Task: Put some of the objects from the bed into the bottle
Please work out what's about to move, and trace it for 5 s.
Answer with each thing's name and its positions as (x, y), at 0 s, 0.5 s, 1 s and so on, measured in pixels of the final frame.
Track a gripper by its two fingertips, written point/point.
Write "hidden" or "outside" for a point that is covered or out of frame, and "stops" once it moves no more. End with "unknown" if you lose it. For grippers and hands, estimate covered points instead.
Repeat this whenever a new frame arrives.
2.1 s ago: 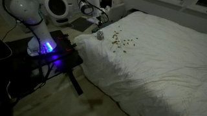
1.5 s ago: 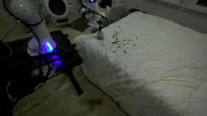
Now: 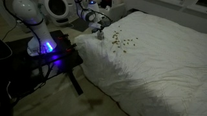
gripper: (101, 32)/(101, 32) (101, 32)/(101, 32) (101, 29)/(101, 29) (106, 24)/(105, 24) (111, 26)/(111, 26) (113, 29)/(113, 29) (117, 31)/(113, 30) (118, 37)/(113, 34) (117, 42)/(112, 39) (117, 43)/(113, 40) (117, 44)/(112, 41)

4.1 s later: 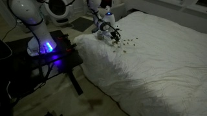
small brown pellet: (117, 43) (117, 43) (117, 43) (117, 44) (118, 44) (118, 43) (118, 42) (116, 36) (111, 31) (106, 29) (103, 29)
small brown pellet: (113, 43) (113, 43) (113, 43) (113, 43) (114, 43) (114, 43) (113, 43) (107, 41) (101, 42) stops
gripper: (117, 42)/(112, 39) (117, 43)/(113, 40) (117, 44)/(112, 41) (118, 45)/(114, 42) (118, 45)/(116, 43) (118, 43)/(118, 42) (118, 42)/(118, 42) (117, 36)/(117, 36) (112, 31)/(111, 31) (107, 29)/(106, 29) (102, 27)/(102, 27)

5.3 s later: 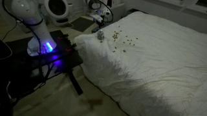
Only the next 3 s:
small brown pellet: (101, 29) (101, 29) (101, 30) (101, 33) (101, 36) stops
gripper: (100, 28)/(100, 28) (99, 29)/(99, 29) (100, 29)/(100, 29) (100, 31)/(99, 30) (102, 32)/(98, 29) (105, 28)/(99, 25) (110, 25)/(104, 22)

